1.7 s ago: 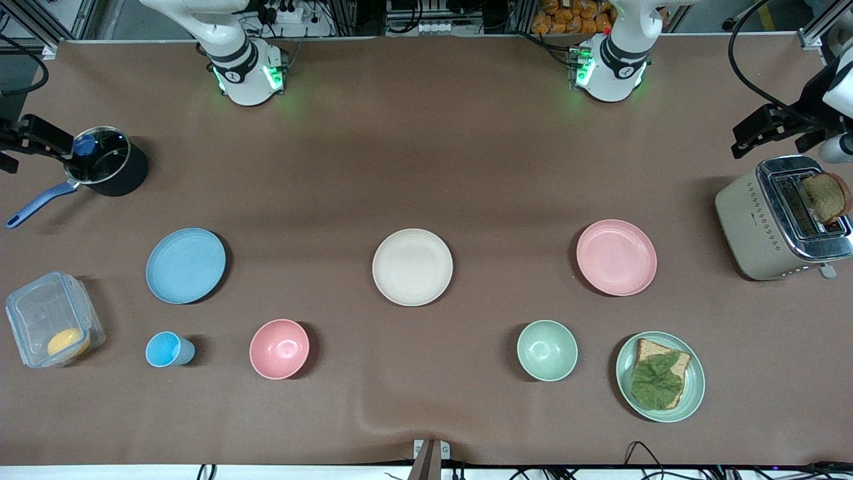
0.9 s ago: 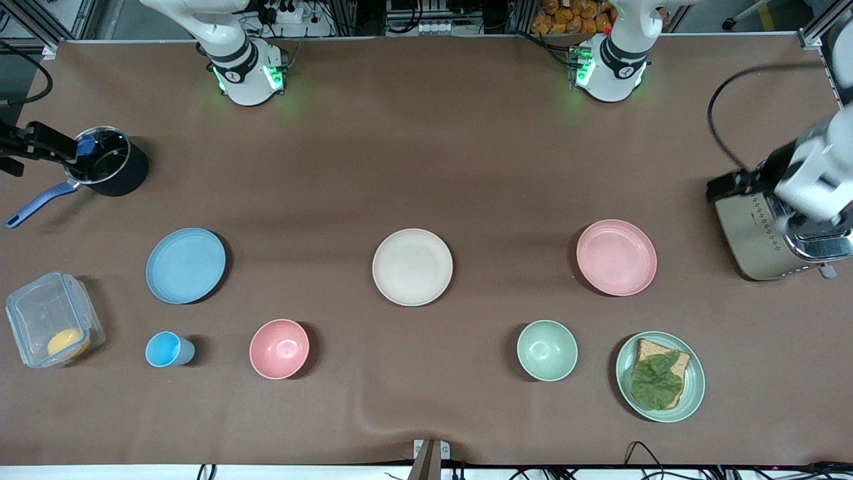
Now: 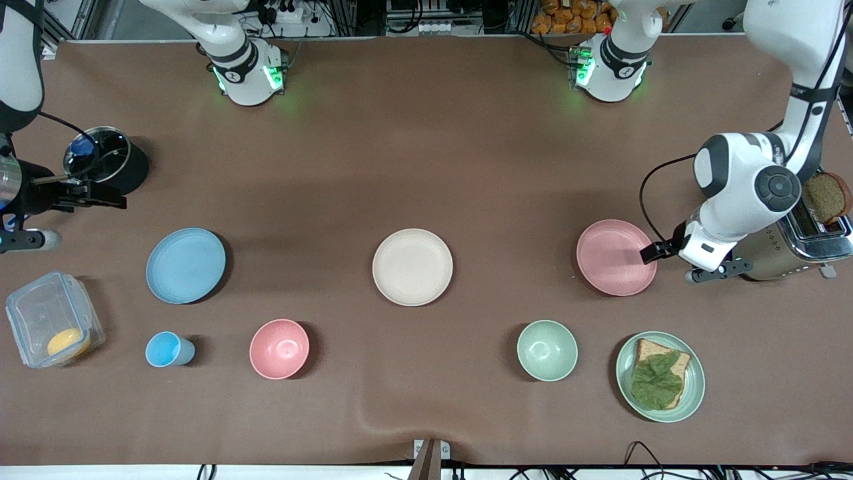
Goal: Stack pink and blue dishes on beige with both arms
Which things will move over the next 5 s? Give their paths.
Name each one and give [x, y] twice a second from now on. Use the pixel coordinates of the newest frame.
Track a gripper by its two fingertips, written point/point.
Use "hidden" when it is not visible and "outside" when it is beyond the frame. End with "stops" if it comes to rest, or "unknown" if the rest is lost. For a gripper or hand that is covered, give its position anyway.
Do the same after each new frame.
pink plate: [616, 257] [616, 257] [616, 257] [611, 264] [577, 267] [497, 241] [441, 238] [425, 250] [417, 257] stops
robot's left gripper: [646, 262]/[681, 254] [642, 268]/[673, 259] [646, 267]/[664, 262] [654, 266]/[657, 266] [620, 258]/[622, 257] [537, 229]/[539, 229] [466, 231]/[468, 231] [457, 249]/[458, 249] [456, 257]/[458, 257] [451, 259]/[453, 259] [450, 261]/[452, 261]
robot's right gripper: [75, 207]/[123, 203] [90, 223]/[131, 224] [107, 242]/[144, 244] [123, 246]/[156, 250] [138, 246]/[169, 251] [143, 248]/[174, 253] [145, 255]/[173, 260] [157, 257]/[164, 258] [157, 261]/[159, 261] [148, 270]/[150, 270] [136, 263]/[138, 263]

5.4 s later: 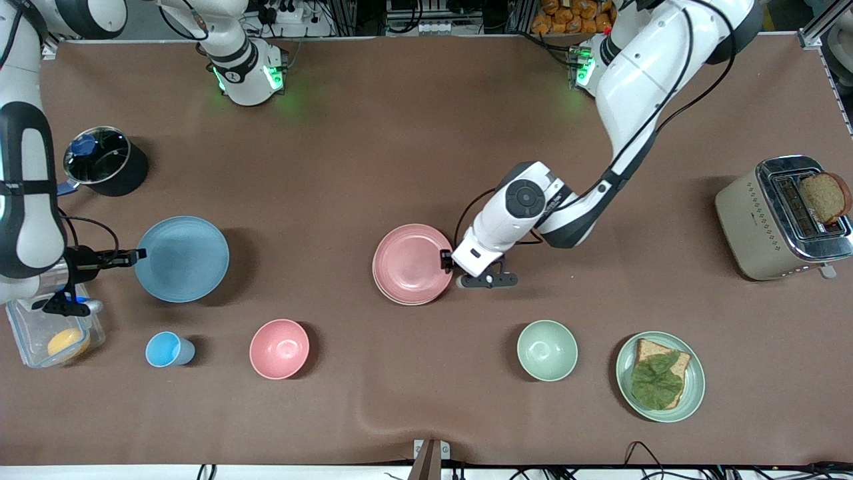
blue plate: [181, 259] [220, 260] [275, 267] [340, 278] [376, 272] [397, 267] [403, 264] [409, 261] stops
robot's left gripper: [447, 270]/[465, 269] [531, 268]/[574, 260] [652, 223]/[707, 209] [709, 199]/[769, 191] [733, 175]/[789, 166] [730, 162]/[784, 153] stops
robot's right gripper: [142, 253]/[144, 253] [175, 250]/[177, 250] [235, 255]/[236, 255] [307, 261]/[309, 262] [345, 253]/[347, 254] [367, 242]/[369, 243] [374, 240]/[376, 241] [377, 242]/[378, 242] [377, 234]/[384, 238] [305, 235]/[332, 249] [187, 251]/[225, 253]

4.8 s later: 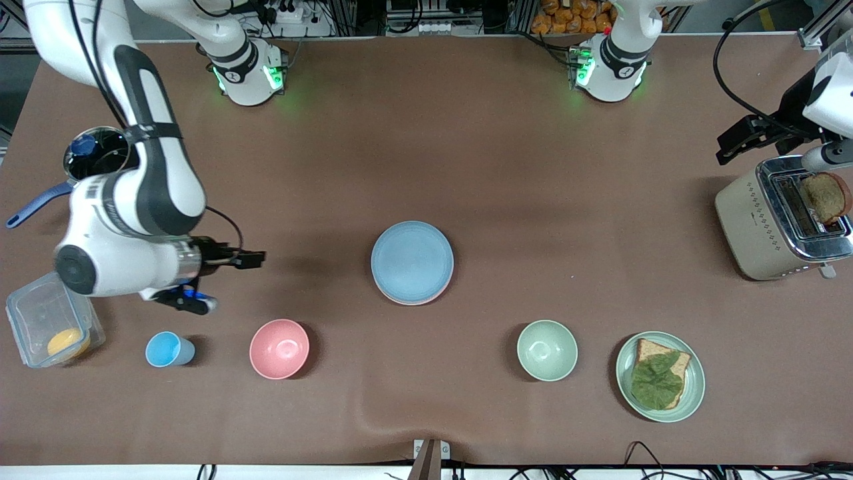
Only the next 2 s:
robot's right gripper: [229, 247]/[264, 255] [114, 241]/[160, 238] [64, 212]/[119, 209] [57, 205]/[113, 204] [58, 205]/[113, 203]

